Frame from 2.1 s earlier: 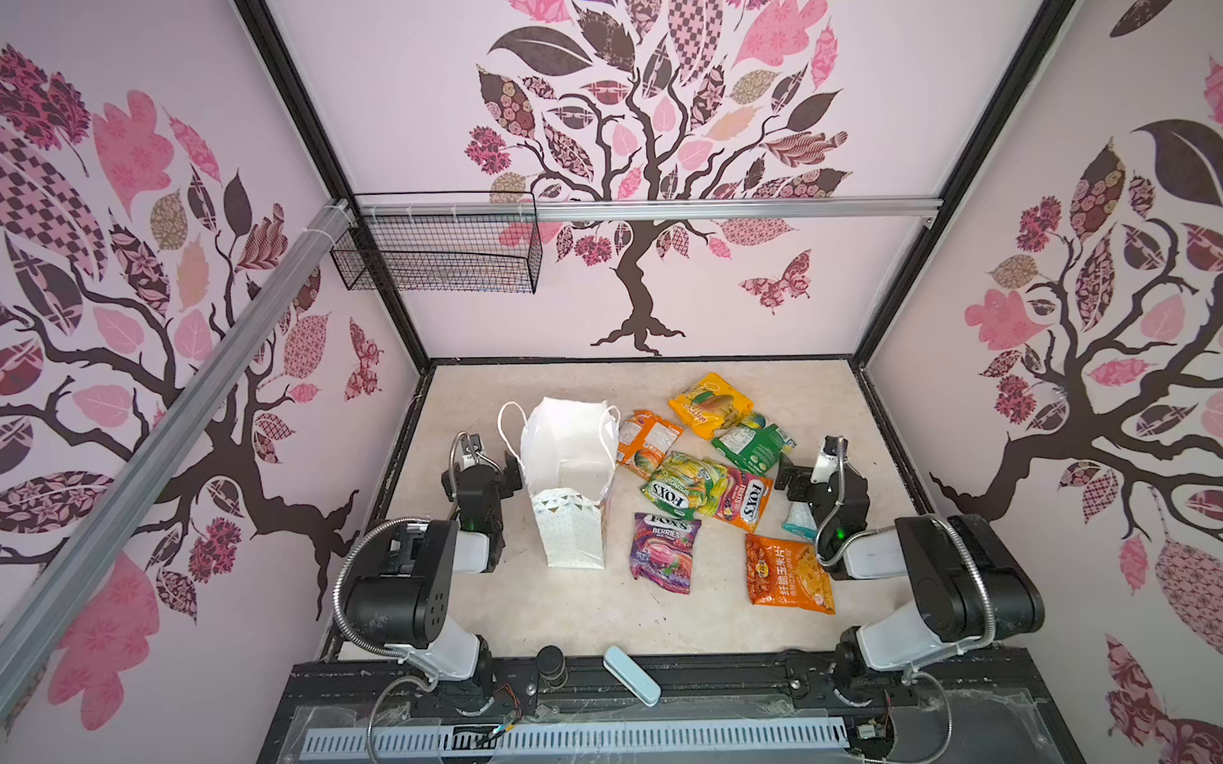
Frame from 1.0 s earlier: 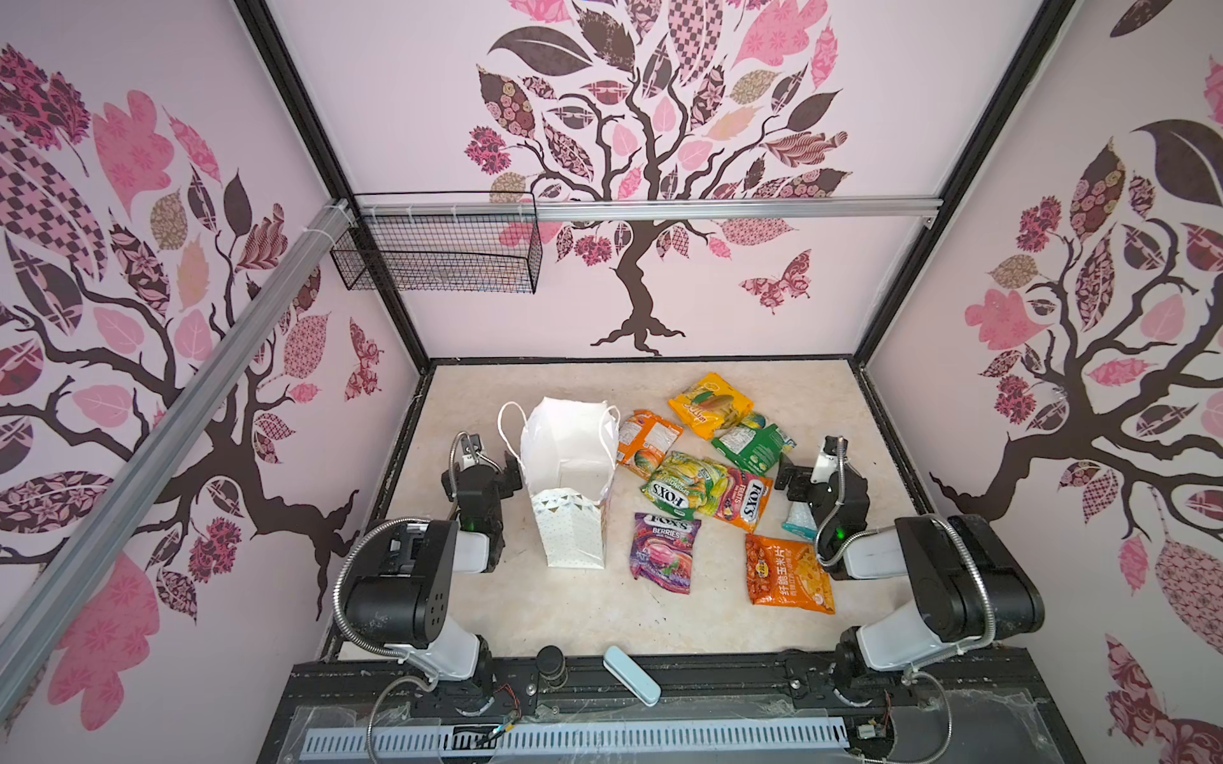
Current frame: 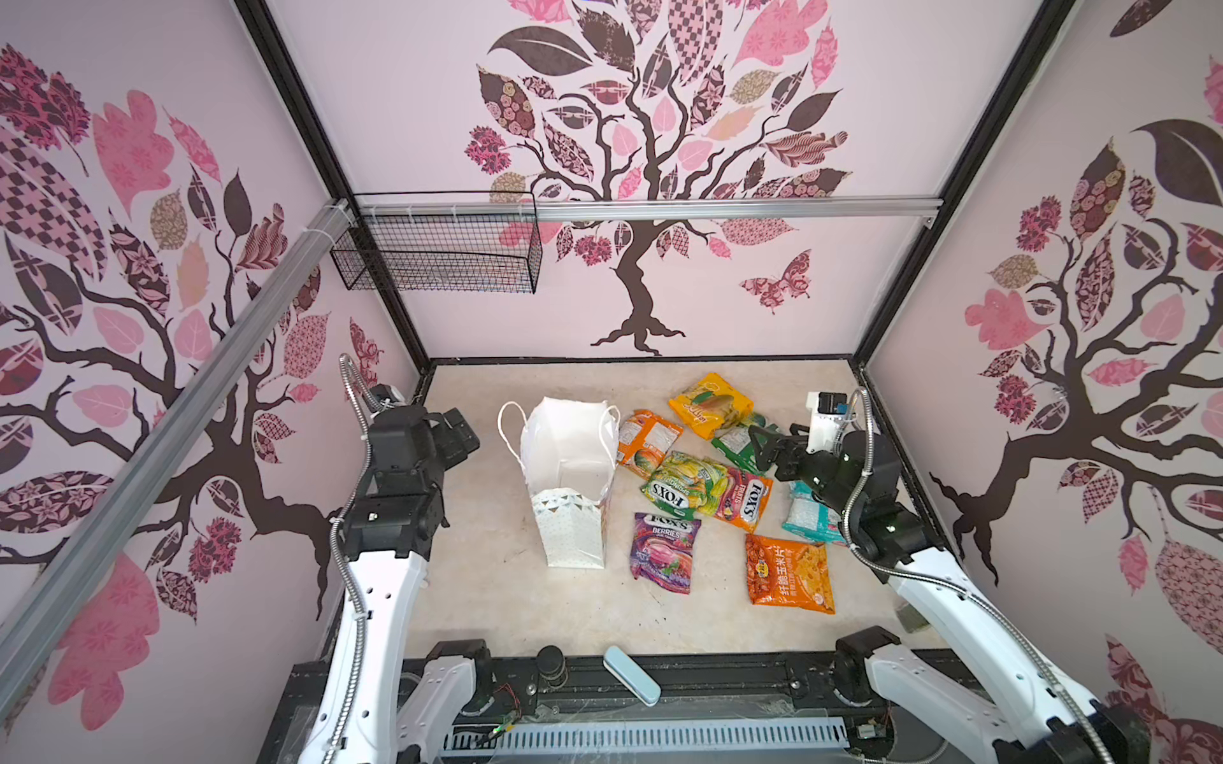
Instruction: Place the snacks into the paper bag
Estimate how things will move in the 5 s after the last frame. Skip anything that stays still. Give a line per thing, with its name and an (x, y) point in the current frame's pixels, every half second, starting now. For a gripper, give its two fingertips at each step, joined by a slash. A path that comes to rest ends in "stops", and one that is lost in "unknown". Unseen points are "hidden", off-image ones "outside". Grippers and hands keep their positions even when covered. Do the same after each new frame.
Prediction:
purple Fox's candy packet: (663, 550) (663, 550) (663, 550) (663, 550) (663, 550) (663, 550) (663, 550) (666, 547) (670, 542) (678, 529) (688, 492)
left gripper: (455, 411)/(476, 441) (482, 443)/(489, 477) (520, 446)/(518, 473) (532, 446)/(528, 467) (530, 449)/(528, 463) (526, 453)/(526, 460) stops
right gripper: (751, 432)/(795, 426) (744, 477)/(775, 464) (730, 502)/(755, 489) (722, 533)/(740, 515) (708, 549)/(724, 529) (690, 569)/(703, 548) (680, 564)/(691, 548) (678, 556)/(686, 545) (681, 546)/(686, 538) (686, 531)/(690, 525) (694, 495)/(698, 489)

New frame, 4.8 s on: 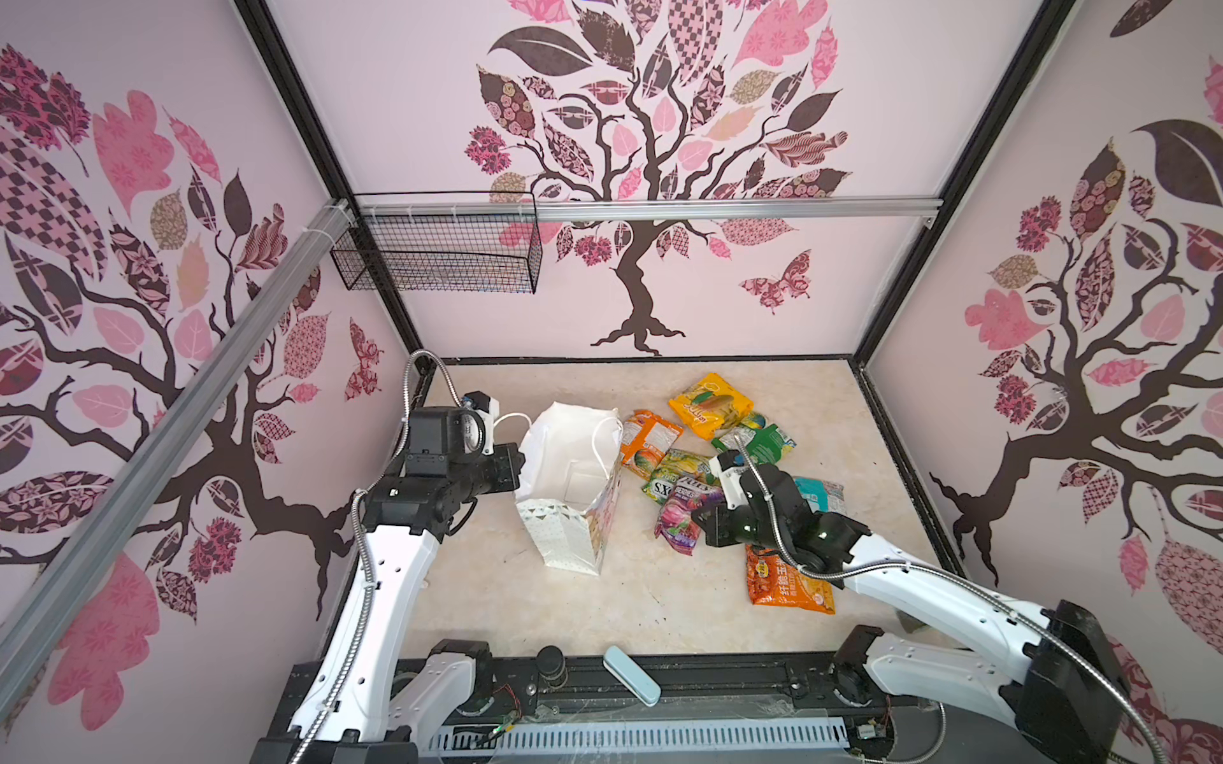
purple Fox's candy packet: (686, 514) (691, 460) (693, 411) (634, 403) (589, 437) (586, 463) (585, 469) (579, 499) (571, 520) stops
right gripper: (692, 516)/(696, 510) (698, 463)/(702, 457) (696, 416)/(699, 410) (635, 411)/(640, 404) (586, 452)/(592, 446) (580, 478)/(586, 472) (578, 479)/(585, 472) (571, 478)/(592, 466) (566, 460)/(593, 444) (577, 433)/(601, 417) (626, 457)/(649, 440)

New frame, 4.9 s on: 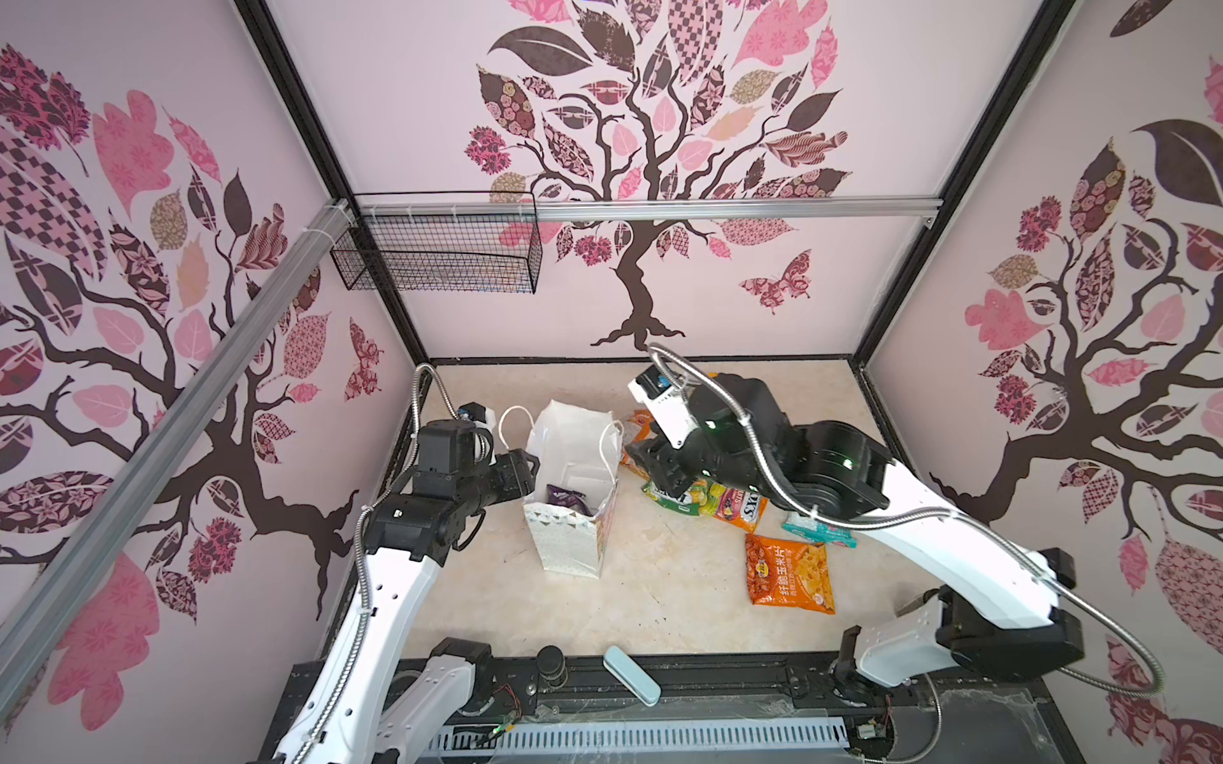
right gripper: (625, 451)/(648, 434) (632, 497)/(654, 479) (606, 496)/(622, 481) (603, 467)/(611, 452) (593, 460)/(600, 448) (617, 468)/(633, 454) (678, 497)/(697, 482) (702, 511)/(717, 496) (694, 509)/(707, 494) (690, 504)/(701, 491) (686, 499)/(694, 490)

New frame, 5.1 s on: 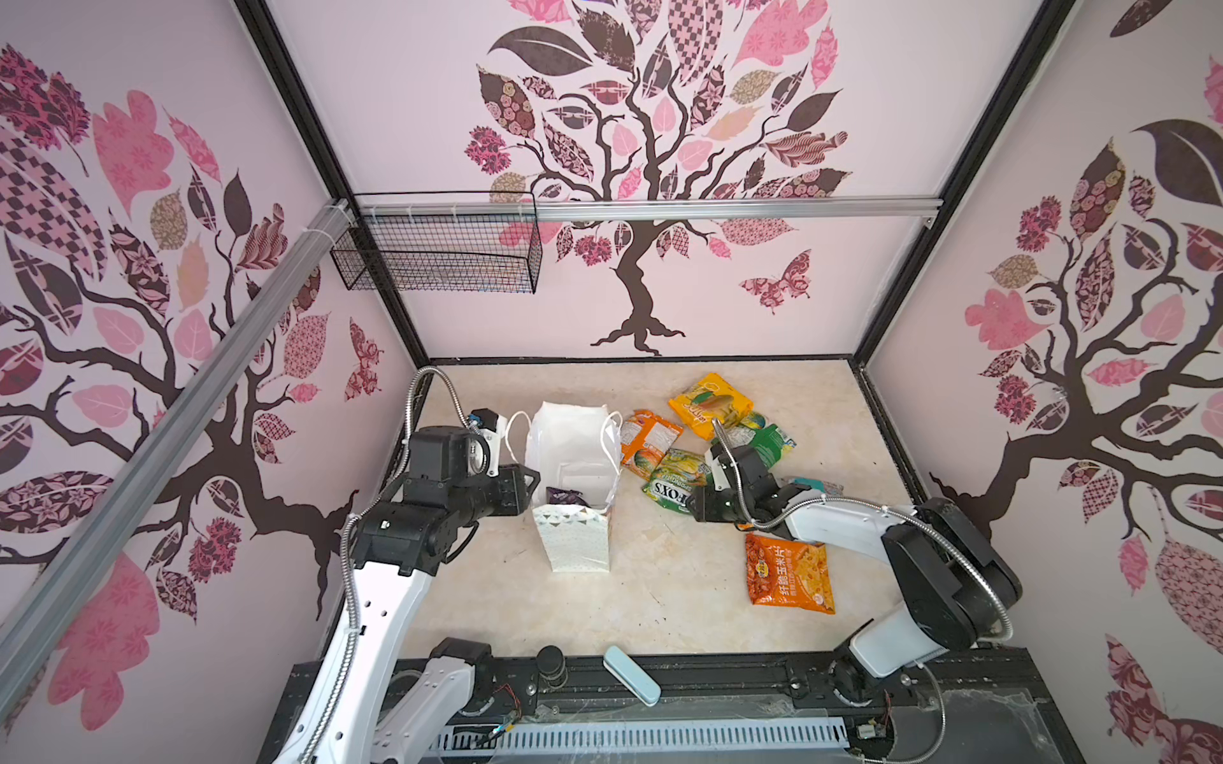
green-yellow Fox's candy packet: (682, 483) (686, 484) (694, 485) (704, 481) (699, 462) (687, 434) (664, 385) (634, 360) (586, 405) (575, 451) (573, 448)
right gripper: (686, 499)/(694, 491) (695, 498)/(699, 492) (700, 493)/(704, 487) (703, 473)/(707, 468) (702, 453)/(706, 447) (695, 423)/(699, 417) (675, 371)/(679, 365) (651, 342)/(655, 334) (598, 380)/(602, 372) (577, 426)/(581, 420) (572, 430)/(577, 424)

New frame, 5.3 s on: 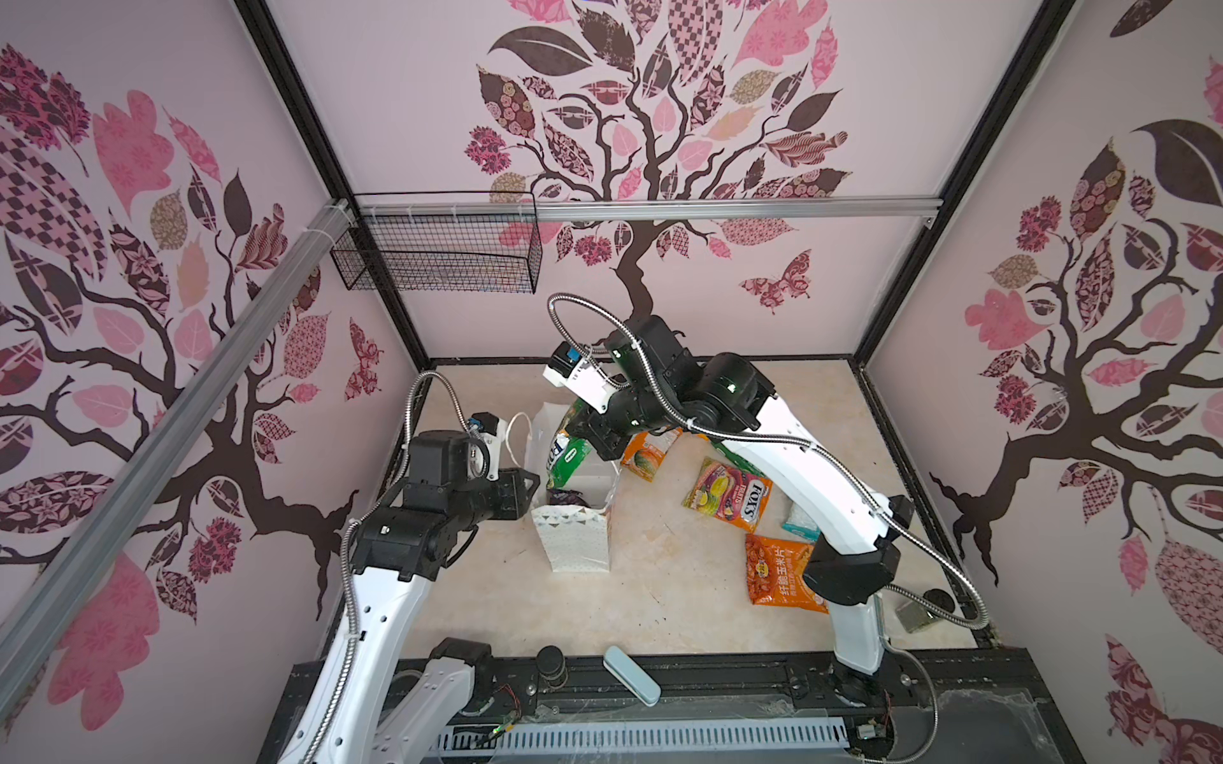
green-yellow Fox's candy packet: (571, 447) (570, 450) (569, 458) (572, 480) (583, 502) stops
right gripper: (569, 432)/(575, 426) (566, 435)/(572, 429) (562, 442)/(568, 436) (555, 455)/(567, 447) (557, 447)/(582, 435) (614, 441)/(637, 429) (718, 500)/(739, 489) (738, 553)/(752, 537) (737, 573)/(746, 551) (731, 572)/(737, 548) (728, 568)/(733, 546)

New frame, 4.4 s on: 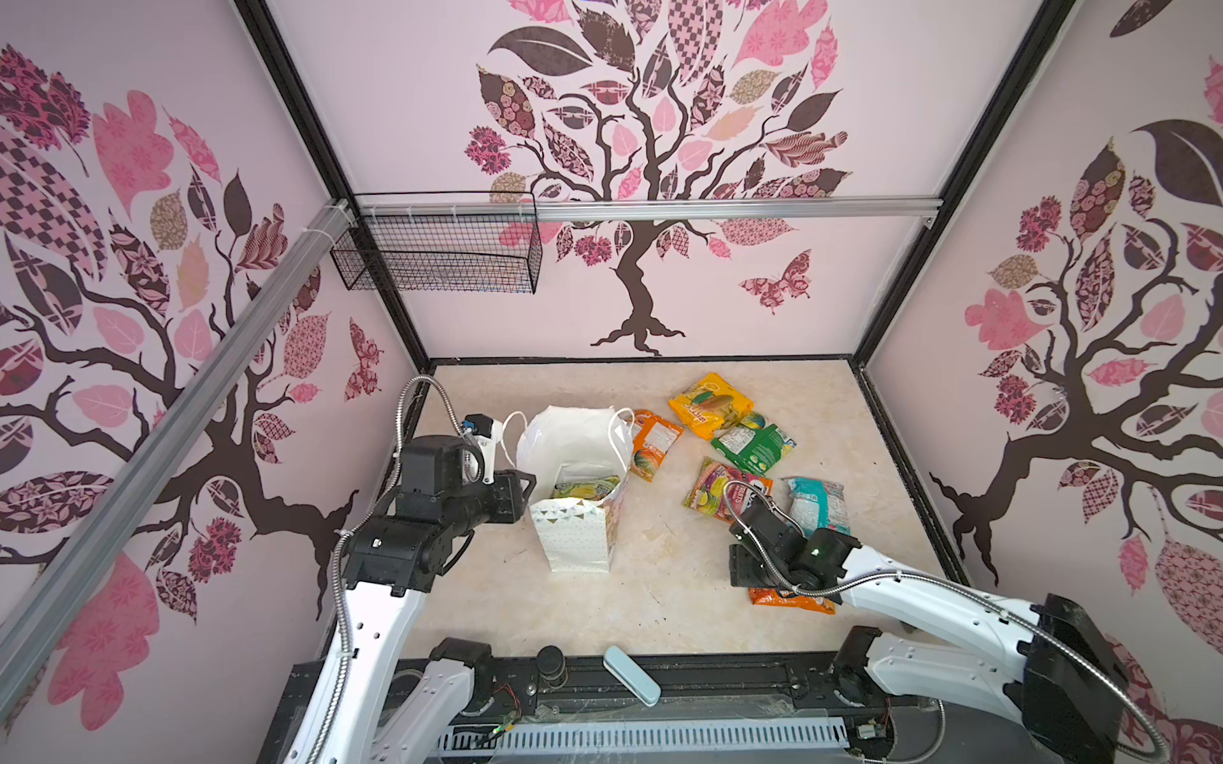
large orange snack packet: (787, 573) (787, 572) (787, 571) (752, 567) (718, 565) (697, 563) stops
right gripper: (732, 573)/(738, 548) (729, 569)/(734, 546) (726, 565)/(730, 544) (697, 553)/(706, 536) (674, 545)/(687, 528) (671, 543)/(684, 525) (695, 548)/(708, 530) (719, 554)/(732, 535) (715, 552)/(724, 541) (720, 549)/(723, 544) (725, 539)/(729, 533)

